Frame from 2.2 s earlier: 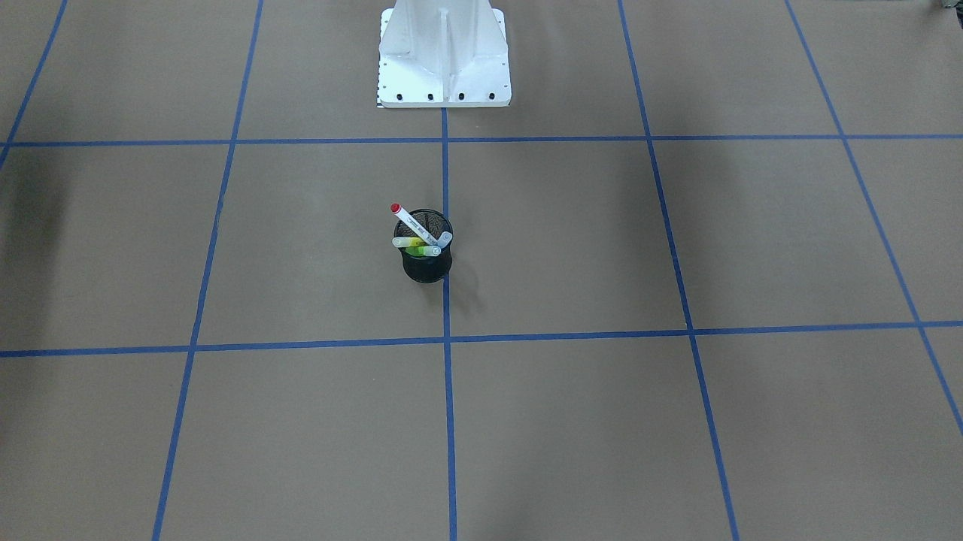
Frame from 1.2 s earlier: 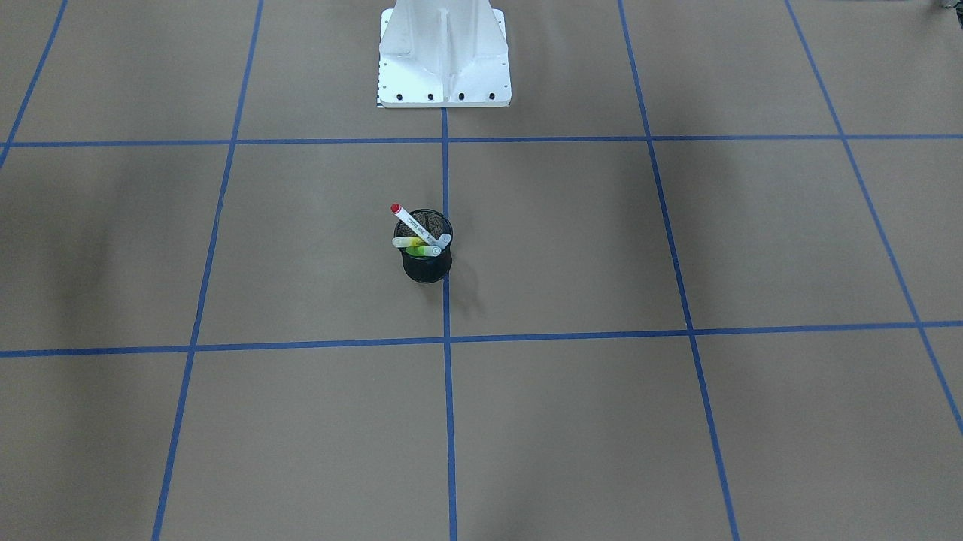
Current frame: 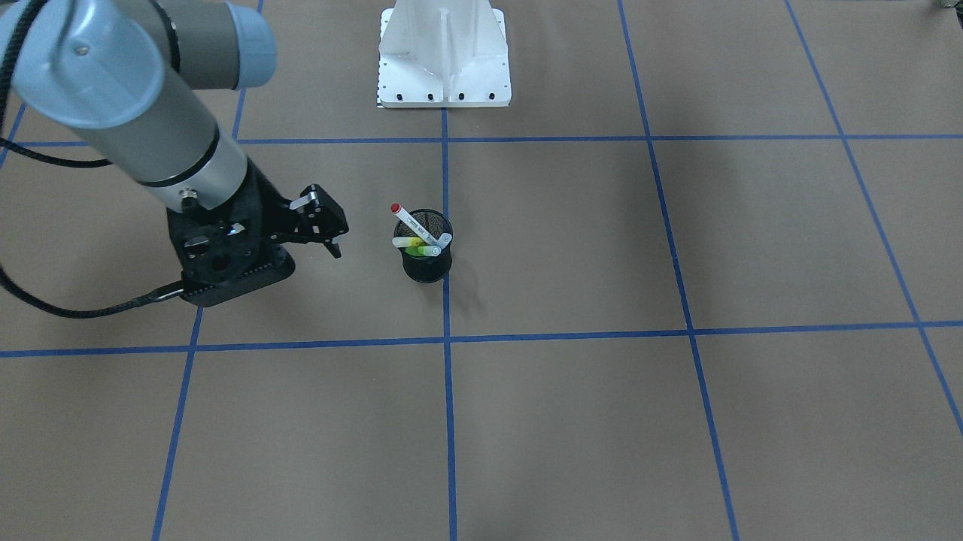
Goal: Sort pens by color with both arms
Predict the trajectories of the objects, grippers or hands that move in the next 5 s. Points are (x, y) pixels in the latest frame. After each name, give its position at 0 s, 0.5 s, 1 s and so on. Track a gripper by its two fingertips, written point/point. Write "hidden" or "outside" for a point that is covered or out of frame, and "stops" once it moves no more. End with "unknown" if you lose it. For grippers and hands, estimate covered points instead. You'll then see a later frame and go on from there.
robot's right gripper: (333, 254)/(262, 281) (395, 242)/(322, 244) (418, 234)/(351, 216) (457, 237)/(397, 208) (471, 261)/(418, 230) (472, 260)/(427, 232) (463, 254)/(430, 229) (458, 247)/(431, 226) stops

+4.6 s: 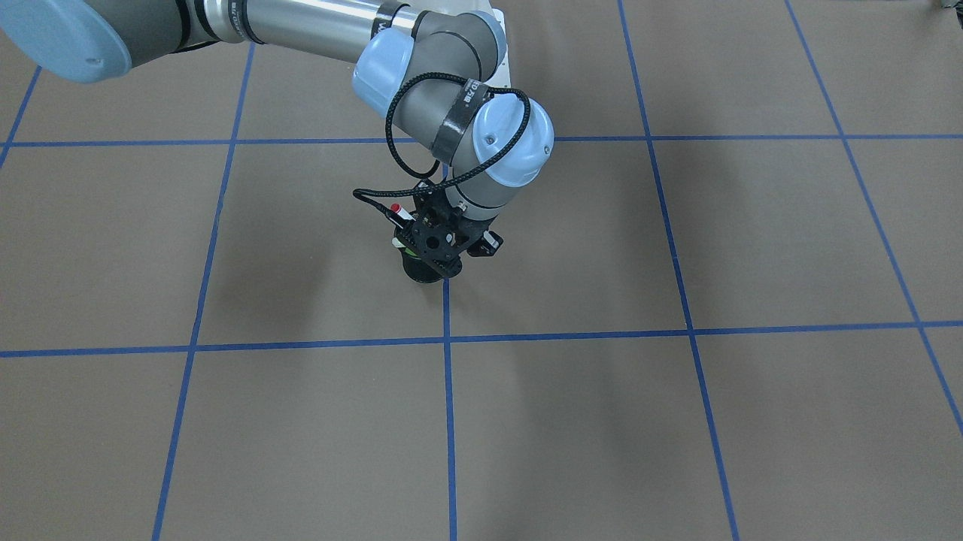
blue marker: hidden hidden hidden hidden hidden hidden (350, 382) (354, 423) (357, 433) (364, 424) (367, 419)
robot's left gripper: outside outside outside outside outside (941, 216)/(879, 201) (810, 215)/(752, 203) (719, 211)/(661, 201) (676, 216)/(618, 209) (667, 219)/(607, 213) (625, 215)/(565, 209)
robot's right gripper: (452, 247)/(431, 230) (449, 246)/(432, 233) (446, 242)/(436, 234) (442, 218)/(432, 211) (415, 192)/(404, 184) (366, 259)/(352, 253) (354, 377)/(339, 373) (358, 423)/(344, 421) (360, 414)/(348, 413) (369, 404)/(349, 402) (334, 368)/(287, 369)

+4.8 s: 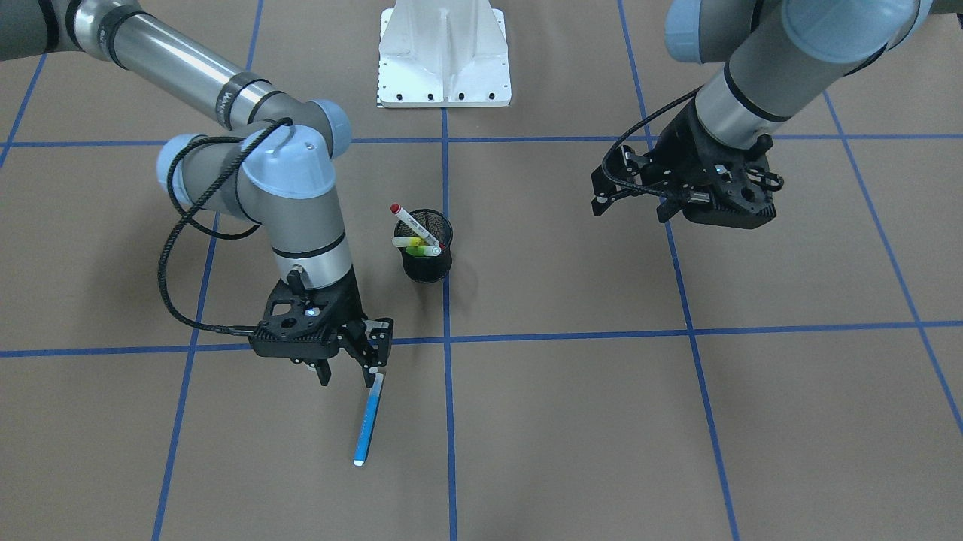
robot's left gripper: (656, 218)/(596, 211) (582, 211)/(521, 206) (521, 211)/(459, 203) (465, 203)/(403, 192) (445, 213)/(393, 197) (415, 219)/(367, 200) (397, 222)/(351, 203) (411, 223)/(368, 205) (410, 217)/(372, 201) (409, 218)/(378, 205) (408, 220)/(380, 209)
robot's right gripper: (368, 385)/(330, 384) (283, 350)/(232, 350) (257, 329)/(204, 325) (254, 326)/(200, 321) (256, 327)/(201, 321) (247, 332)/(192, 324) (236, 338)/(181, 329) stops

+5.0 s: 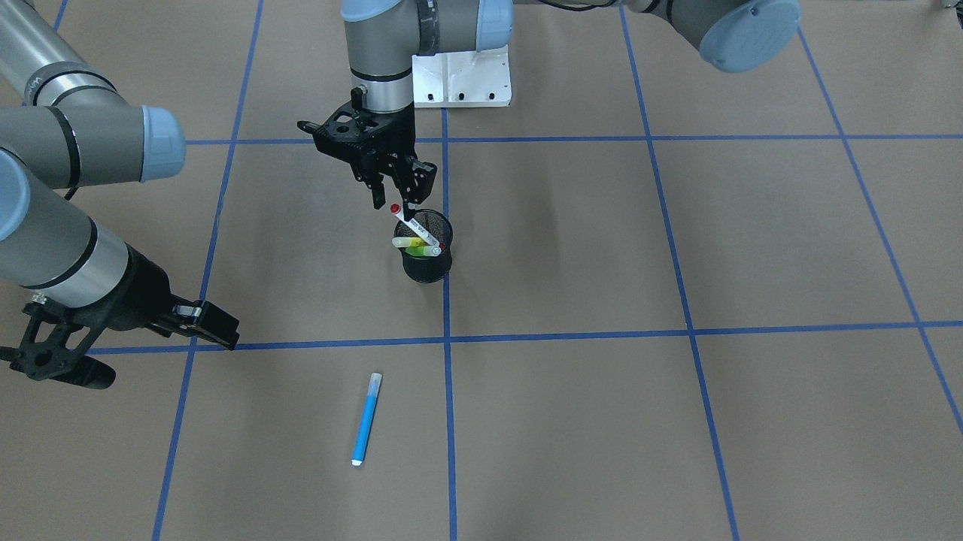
white marker with red cap: (420, 231) (420, 231) (420, 231) (420, 231) (421, 234) (422, 236) (420, 228) (413, 211) (407, 202) (398, 271) (391, 328)
robot's left gripper: (408, 220)/(380, 209) (413, 222)/(385, 212) (415, 223)/(390, 214) (412, 223)/(392, 216) (409, 224)/(394, 219) (408, 226)/(397, 223) (409, 228)/(399, 225) (403, 216)/(393, 213) (394, 178)/(384, 174) (372, 220)/(358, 216) (394, 338)/(380, 335)

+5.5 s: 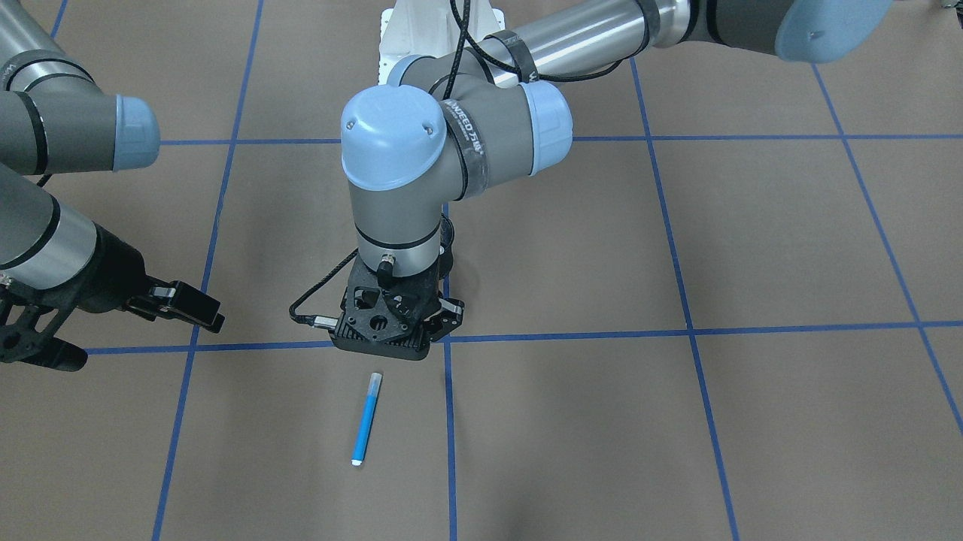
robot's left gripper: (412, 350)/(399, 348) (407, 355)/(394, 353) (400, 359)/(386, 357) (406, 357)/(369, 350) (463, 356)/(416, 342) (550, 344)/(495, 326) (621, 334)/(570, 316) (653, 323)/(604, 302) (676, 312)/(628, 288) (686, 306)/(639, 282) (692, 303)/(645, 279)
robot's right gripper: (219, 326)/(160, 316) (215, 326)/(156, 316) (216, 326)/(156, 316) (220, 326)/(161, 316) (276, 331)/(218, 313) (361, 333)/(307, 303) (416, 306)/(367, 268) (434, 288)/(395, 242) (435, 277)/(404, 228) (434, 277)/(409, 230) (445, 260)/(422, 216)

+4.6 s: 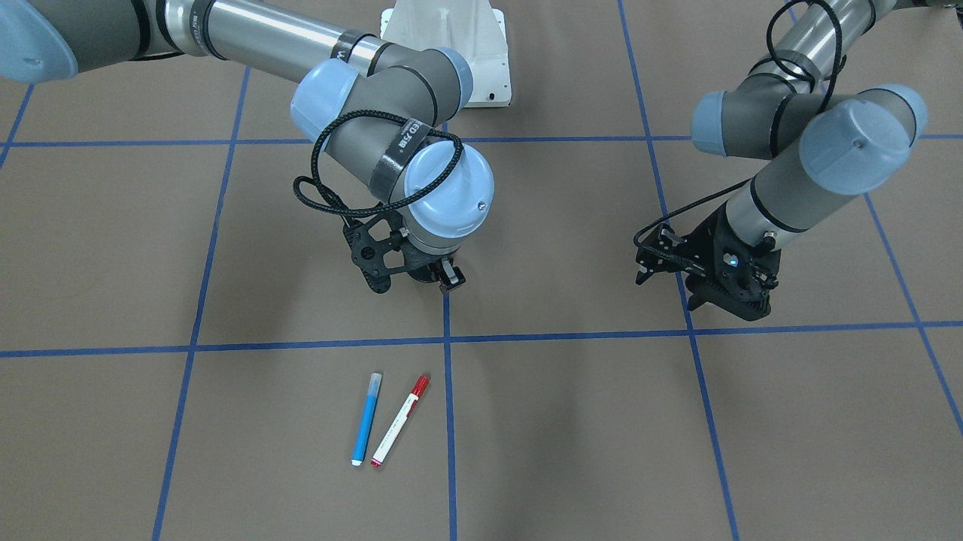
robot's right gripper: (437, 273)/(413, 226) (446, 258)/(423, 214) (441, 255)/(421, 215) (436, 253)/(417, 216) (433, 257)/(414, 218) (428, 260)/(410, 223) (429, 258)/(412, 223) (427, 253)/(414, 227) (427, 252)/(415, 227) (424, 251)/(411, 225) (421, 245)/(412, 227)

